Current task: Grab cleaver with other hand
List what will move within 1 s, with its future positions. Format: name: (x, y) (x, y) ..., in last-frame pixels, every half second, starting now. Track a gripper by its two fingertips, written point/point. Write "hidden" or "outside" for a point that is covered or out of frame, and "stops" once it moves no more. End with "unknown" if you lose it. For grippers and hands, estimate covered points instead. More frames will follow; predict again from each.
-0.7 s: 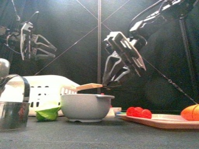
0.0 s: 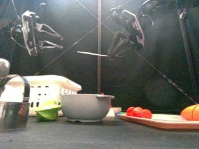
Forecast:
toy cleaver with black handle: (98, 55) (86, 48) (79, 46)
left gripper: (63, 39)/(62, 48) (63, 34)/(62, 43) (64, 33)/(62, 41)
right gripper: (109, 57)/(112, 57) (98, 53)/(101, 52) (92, 51)/(95, 51)

